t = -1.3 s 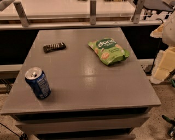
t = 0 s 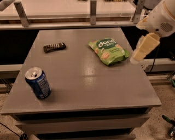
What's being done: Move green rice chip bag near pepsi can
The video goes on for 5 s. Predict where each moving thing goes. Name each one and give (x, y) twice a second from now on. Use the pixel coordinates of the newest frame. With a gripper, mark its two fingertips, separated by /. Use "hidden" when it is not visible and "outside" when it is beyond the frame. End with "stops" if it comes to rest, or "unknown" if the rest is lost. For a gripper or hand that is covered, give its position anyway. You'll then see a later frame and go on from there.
green rice chip bag: (109, 51) (109, 51) (109, 51) (109, 51) (109, 51) (106, 51) (100, 51) (91, 54) (88, 54) (80, 57) (71, 61)
robot gripper: (134, 62)/(137, 27) (118, 54)/(126, 26) (107, 53)/(119, 29) (101, 55)/(115, 34) (99, 58)/(113, 38) (98, 58)/(108, 43) (96, 55)/(99, 50) (90, 56)/(92, 51) (87, 56)/(89, 52) (80, 59)/(82, 55) (72, 64)/(74, 59)

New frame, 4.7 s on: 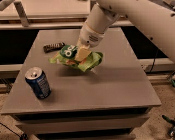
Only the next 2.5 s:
green rice chip bag: (77, 58) (69, 62) (66, 64) (67, 69) (69, 76) (69, 76)
blue pepsi can: (38, 83) (38, 83) (38, 83) (36, 88) hidden hidden
robot gripper: (78, 60)/(80, 56) (71, 64)/(73, 59) (68, 66)/(70, 61) (69, 72)/(67, 57) (70, 78)/(64, 52) (71, 80)/(65, 46)

